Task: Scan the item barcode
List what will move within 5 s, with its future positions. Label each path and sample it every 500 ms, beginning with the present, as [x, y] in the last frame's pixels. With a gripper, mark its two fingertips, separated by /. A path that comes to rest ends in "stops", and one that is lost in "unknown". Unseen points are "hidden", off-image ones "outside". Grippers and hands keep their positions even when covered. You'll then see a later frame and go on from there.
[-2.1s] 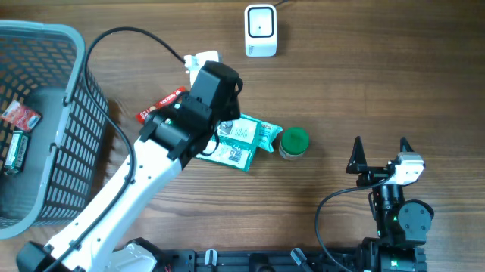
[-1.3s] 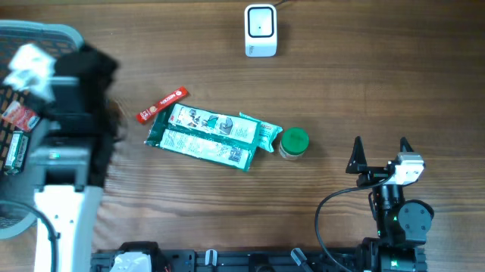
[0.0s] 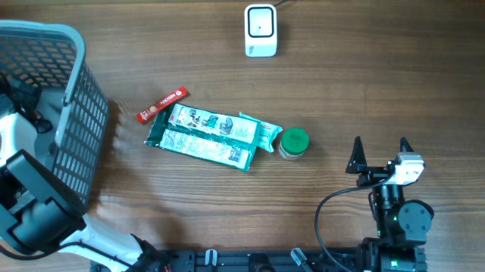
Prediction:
small red and white packet: hidden hidden hidden hidden hidden [158, 73] [228, 94] [287, 112] stops
robot's left gripper: [8, 125]/[24, 91] [10, 124]/[18, 100] [12, 123]/[18, 104] [19, 121]/[22, 113] outside [119, 69]/[120, 68] [270, 93]/[272, 92] [281, 110]/[298, 100] [175, 75]/[211, 51] outside [21, 167]/outside

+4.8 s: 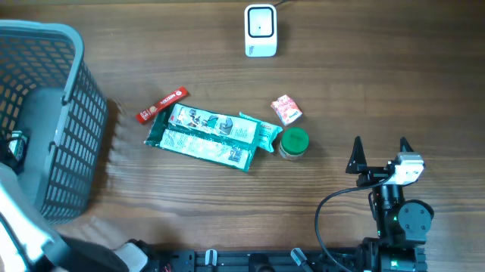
slim green and white box: [15, 152] [15, 152] [15, 152] hidden hidden hidden hidden hidden hidden [155, 48] [241, 86]
robot's left gripper: [6, 162]/outside outside outside/[28, 118] [10, 150]/[45, 129] [13, 159]/[45, 137] [29, 146]/[40, 139] [22, 142]/[37, 132] [29, 138]/[33, 135] outside [166, 41]/[171, 40] [323, 92]/[328, 93]

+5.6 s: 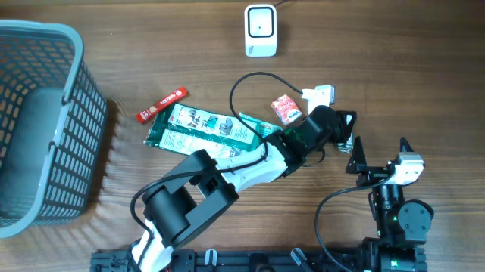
robot's left gripper: [342, 115]/[355, 115] [334, 98]/[351, 103] [266, 31]/[299, 57] outside/[236, 8] [94, 15]/[170, 37] [9, 106]/[110, 130] outside/[91, 260] outside outside outside [61, 222]/[138, 231]
robot's right gripper: [358, 138]/[399, 138] [358, 138]/[399, 138] [358, 138]/[399, 138] [358, 138]/[399, 138] [358, 138]/[399, 138] [324, 156]/[338, 150] [314, 166]/[322, 174] [337, 156]/[360, 179] [355, 131]/[381, 156] [314, 133]/[337, 160] [299, 130]/[316, 163]

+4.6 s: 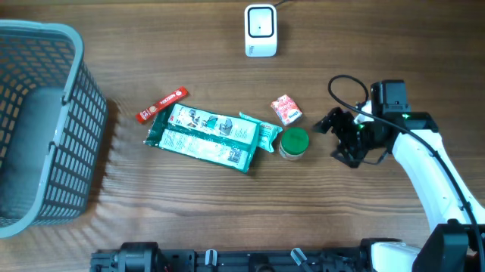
small jar with green lid: [293, 144] [293, 144] [293, 144] [296, 150] [308, 141] [310, 140] [311, 140] [307, 141] [298, 146] [281, 169] [271, 186]
robot's left gripper: outside [76, 199]/[145, 210] [92, 179]/[154, 192] [98, 174]/[157, 188] [102, 176]/[159, 190] [108, 169]/[165, 187] [136, 148]/[180, 166] [139, 153]/[182, 170] stops
robot's right gripper: [312, 128]/[331, 152] [298, 129]/[314, 164] [292, 128]/[299, 163] [288, 143]/[302, 163] [295, 141]/[329, 142] [298, 136]/[334, 150] [300, 127]/[332, 144] [298, 133]/[321, 143] [285, 146]/[307, 152] [269, 171]/[292, 180] [247, 193]/[273, 196]

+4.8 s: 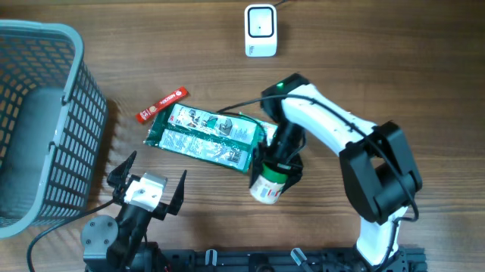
small jar with green lid: [269, 184] [274, 190] hidden hidden hidden hidden hidden hidden [477, 147] stops
robot's left gripper: [140, 154]/[182, 172] [140, 154]/[182, 172] [140, 154]/[182, 172] [144, 162]/[184, 179] [151, 181]/[188, 198] stops
robot's right gripper: [253, 188]/[278, 194] [257, 191]/[285, 191] [258, 52]/[285, 55] [269, 10]/[293, 13] [256, 9]/[279, 11] [305, 32]/[329, 35] [468, 99]/[480, 121] [475, 123]/outside [438, 93]/[449, 108] [354, 146]/[354, 147] [312, 125]/[314, 127]

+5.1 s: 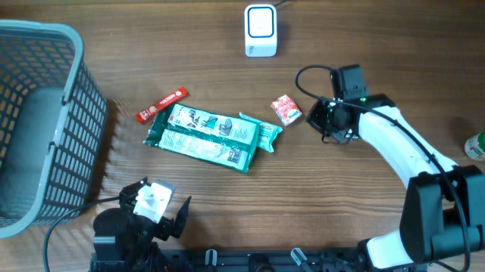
slim green and white box: [342, 131] [342, 130] hidden hidden [346, 147] [346, 147] [337, 148] [315, 148] [295, 137] [291, 126] [289, 115]
robot's right gripper: [314, 122]/[314, 123] [326, 104]/[327, 105] [340, 138]/[340, 138] [329, 107]/[329, 107] [336, 147]/[337, 147] [331, 145]/[357, 170] [340, 139]/[353, 155] [319, 145]/[324, 148] [286, 131]/[288, 130] [287, 121]/[286, 119] [286, 112]/[285, 112]

